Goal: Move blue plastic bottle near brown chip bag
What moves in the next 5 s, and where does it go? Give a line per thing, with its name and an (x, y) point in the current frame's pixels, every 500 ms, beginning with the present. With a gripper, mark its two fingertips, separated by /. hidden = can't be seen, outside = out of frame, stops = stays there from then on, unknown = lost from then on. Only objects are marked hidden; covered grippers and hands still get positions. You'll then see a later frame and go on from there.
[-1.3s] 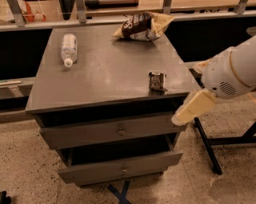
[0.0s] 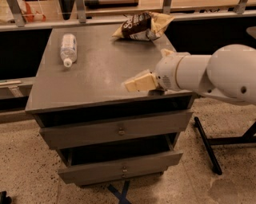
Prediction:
robot gripper: (124, 85)/(162, 51) (122, 80)/(163, 46) (113, 77)/(156, 45) (100, 75)/(145, 47) (88, 73)/(134, 49) (76, 68)/(121, 45) (61, 64)/(106, 41) (46, 58)/(93, 35) (40, 55)/(88, 35) (37, 56)/(85, 40) (36, 58)/(85, 46)

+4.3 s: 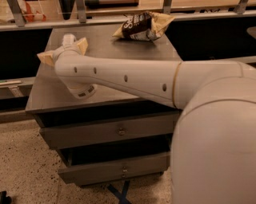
clear plastic bottle with blue label: (69, 49) (69, 49) (69, 49) (69, 49) (69, 49) (65, 48) (61, 47) stops
robot gripper: (38, 55)/(85, 38) (36, 57)/(85, 44) (35, 60)/(84, 49) (34, 61)/(84, 53) (34, 60)/(84, 52) (42, 59)/(74, 54) (50, 58)/(63, 55) (48, 58)/(66, 55) (46, 59)/(69, 54) (43, 59)/(72, 54) (41, 60)/(76, 53)

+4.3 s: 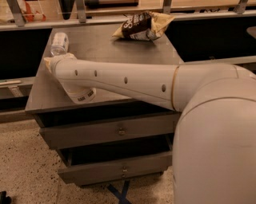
clear plastic bottle with blue label: (59, 47) (59, 47) (59, 47) (59, 47) (54, 47) (59, 47) (72, 47) (89, 47) (107, 45) (117, 42) (122, 40)
robot gripper: (44, 59)/(71, 54) (42, 60)/(74, 53) (39, 61)/(78, 52) (41, 61)/(75, 52) (50, 59)/(65, 55) (55, 58)/(69, 54) (67, 57)/(80, 54) (82, 57)/(95, 55) (98, 56)/(110, 55) (108, 53)/(118, 52) (114, 50)/(124, 50)

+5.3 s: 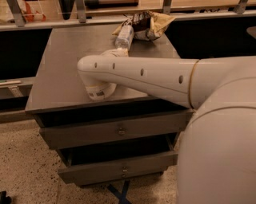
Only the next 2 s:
robot gripper: (116, 49)/(127, 49) (119, 48)/(130, 48) (113, 49)/(134, 49) (103, 50)/(137, 50) (92, 52)/(141, 51)

